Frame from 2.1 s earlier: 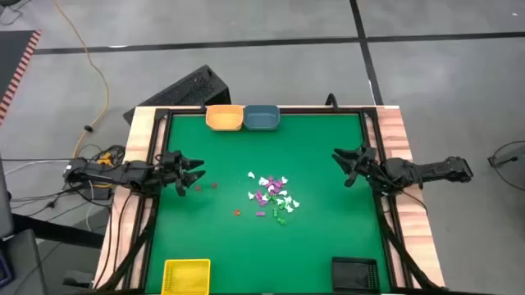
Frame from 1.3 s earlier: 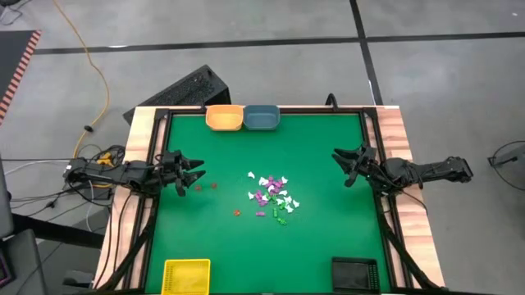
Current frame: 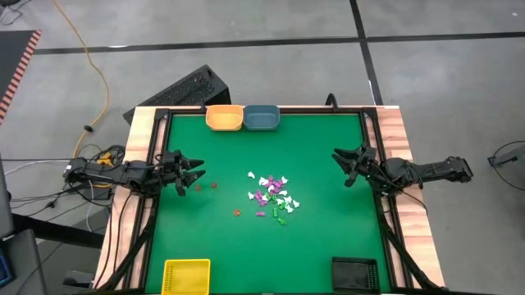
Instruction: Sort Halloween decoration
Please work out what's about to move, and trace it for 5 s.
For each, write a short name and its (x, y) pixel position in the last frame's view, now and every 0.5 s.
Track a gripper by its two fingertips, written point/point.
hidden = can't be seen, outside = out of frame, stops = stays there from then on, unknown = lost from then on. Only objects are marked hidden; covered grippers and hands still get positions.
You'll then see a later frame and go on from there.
robot's left gripper: (203, 162)/(204, 171) (202, 161)/(203, 168) (200, 156)/(200, 158) (196, 152)/(193, 153) (199, 145)/(202, 152) (186, 137)/(191, 144) (186, 137)/(190, 143) (185, 137)/(190, 144) (185, 139)/(190, 148) (184, 140)/(190, 148) (185, 144)/(190, 154)
robot's right gripper: (329, 155)/(332, 151) (329, 155)/(332, 150) (329, 155)/(332, 151) (329, 155)/(332, 151) (337, 146)/(338, 142) (314, 130)/(317, 123) (253, 151)/(256, 143) (264, 178)/(266, 172) (248, 201)/(249, 194) (240, 201)/(239, 192) (228, 223)/(226, 209)

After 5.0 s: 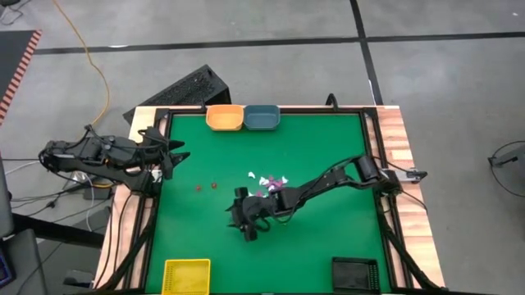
small orange pumpkin: hidden hidden (236, 212) (236, 212) (236, 212) (235, 211) (228, 197) (236, 145) (244, 118) hidden hidden
robot's left gripper: (185, 144)/(190, 154) (185, 144)/(190, 153) (183, 140)/(189, 149) (183, 140)/(189, 149) (182, 139)/(189, 148) (182, 139)/(189, 148) (182, 139)/(189, 148) (182, 137)/(188, 145) (181, 135)/(188, 143) (179, 132)/(186, 139) (178, 131)/(186, 139)
robot's right gripper: (230, 223)/(227, 209) (233, 216)/(233, 203) (236, 217)/(236, 204) (234, 217)/(234, 205) (235, 214)/(235, 207) (233, 212)/(233, 208) (222, 196)/(223, 192) (228, 143)/(229, 139) (247, 112)/(249, 109) (252, 115)/(255, 113) (256, 114)/(260, 112)

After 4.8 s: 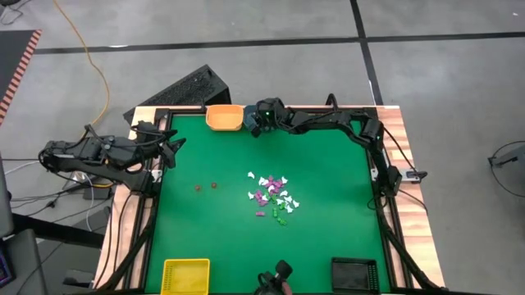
robot's right gripper: (254, 114)/(257, 112) (256, 115)/(262, 110) (235, 122)/(240, 114) (217, 148)/(219, 138) (210, 168)/(212, 157) (207, 178)/(209, 168) (208, 184)/(210, 174) (209, 187)/(211, 178) (210, 186)/(211, 177) (209, 186)/(210, 176) (207, 189)/(208, 180)

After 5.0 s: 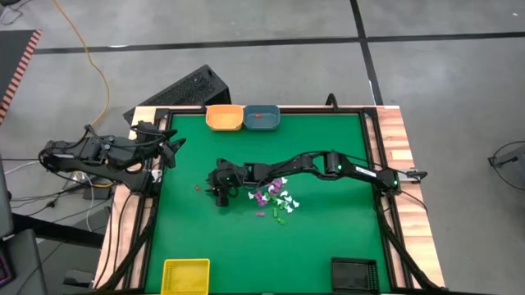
robot's right gripper: (207, 189)/(208, 180) (211, 192)/(212, 185) (214, 194)/(215, 187) (215, 194)/(216, 190) (205, 185)/(206, 181) (204, 169)/(204, 165) (207, 143)/(208, 139) (235, 119)/(236, 116) (259, 117)/(260, 114) (251, 112)/(252, 109) (255, 109)/(257, 106)

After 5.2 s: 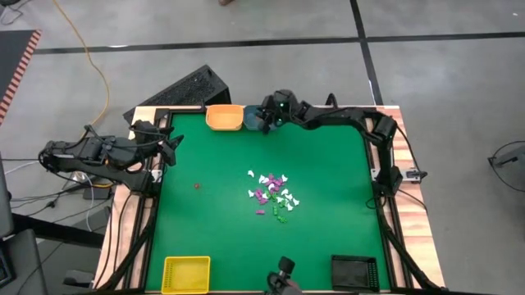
robot's right gripper: (255, 113)/(258, 110) (261, 119)/(263, 116) (262, 119)/(265, 116) (261, 119)/(265, 113) (236, 101)/(240, 95) (211, 143)/(214, 135) (197, 181)/(199, 172) (190, 186)/(192, 176) stops

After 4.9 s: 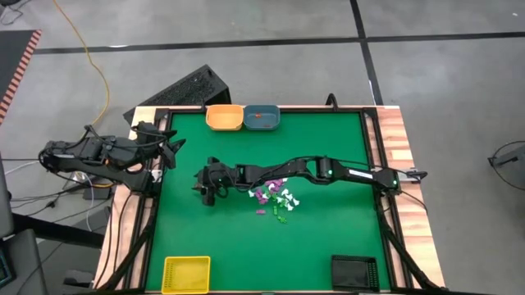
small orange pumpkin: hidden hidden hidden (197, 186) (196, 185) (194, 183) (193, 177) (195, 157) (206, 137) (225, 119) (241, 111)
robot's right gripper: (192, 188)/(194, 176) (192, 187)/(194, 176) (194, 189)/(196, 178) (195, 191)/(197, 181) (197, 189)/(198, 183) (196, 187)/(197, 183) (191, 179)/(192, 175) (191, 158)/(192, 154) (203, 127)/(205, 124) (226, 122)/(227, 118) (258, 107)/(259, 103)

